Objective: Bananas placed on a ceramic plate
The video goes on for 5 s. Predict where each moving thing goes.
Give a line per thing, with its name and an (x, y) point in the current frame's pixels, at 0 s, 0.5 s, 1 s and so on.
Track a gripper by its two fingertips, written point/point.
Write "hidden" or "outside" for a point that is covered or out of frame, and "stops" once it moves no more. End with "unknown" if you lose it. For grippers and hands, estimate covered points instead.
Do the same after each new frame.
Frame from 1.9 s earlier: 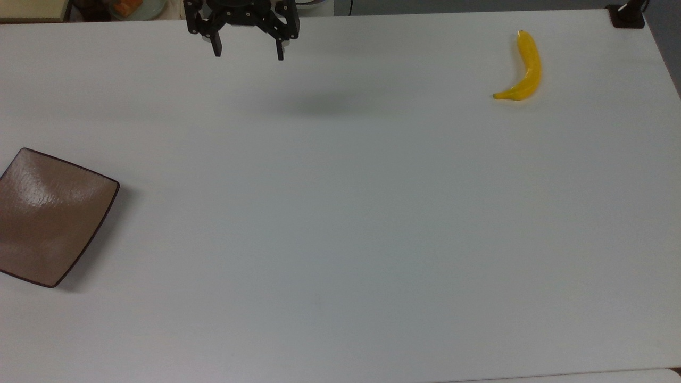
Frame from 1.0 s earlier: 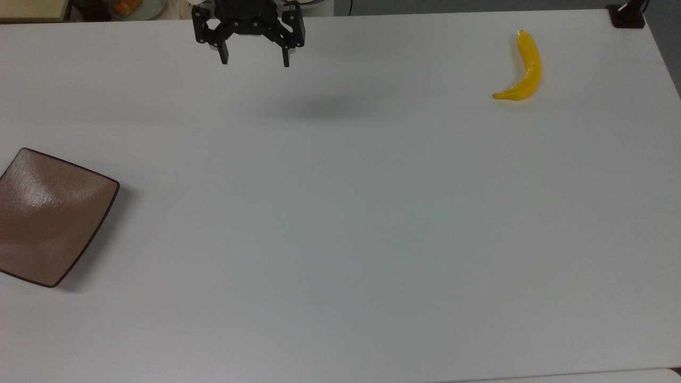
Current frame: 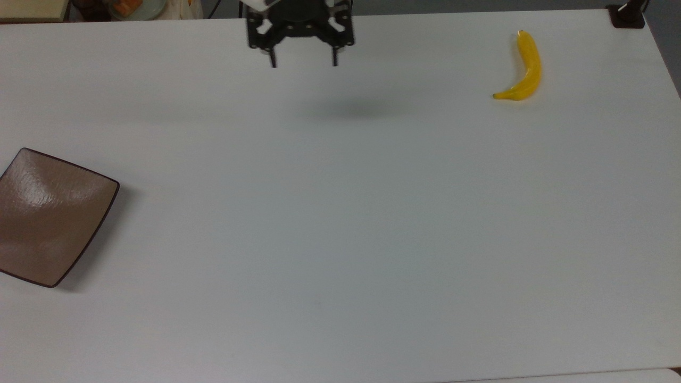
yellow banana: (529, 70) (529, 70) (529, 70) (529, 70) (529, 70) (528, 72) (528, 75) (515, 78) (480, 79) (421, 86) (350, 101)
gripper: (280, 63)/(335, 61) (377, 59)/(429, 52) (479, 40)/(528, 34) (507, 47)/(553, 44) (513, 56)/(556, 54) (515, 78)/(545, 77) (525, 81)/(539, 80) (514, 87)/(528, 84) (477, 87)/(489, 82) (417, 92)/(430, 86) (349, 111)/(363, 105)

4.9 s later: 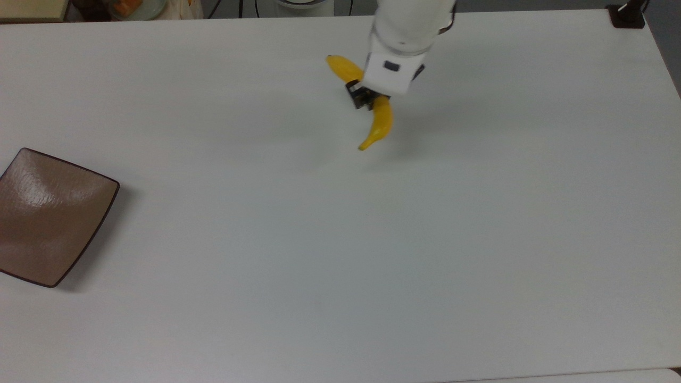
yellow banana: (371, 97) (268, 116) (156, 129) (57, 138) (32, 175) (48, 223) stops
gripper: (366, 107)/(380, 102) (268, 126)/(284, 121) (157, 139)/(176, 138) (62, 145)/(81, 148) (35, 173)/(55, 179) (16, 166)/(64, 181) (46, 156)/(92, 167) (119, 88)/(171, 94) (206, 70)/(263, 71) (219, 50)/(276, 46) (221, 50)/(278, 46)

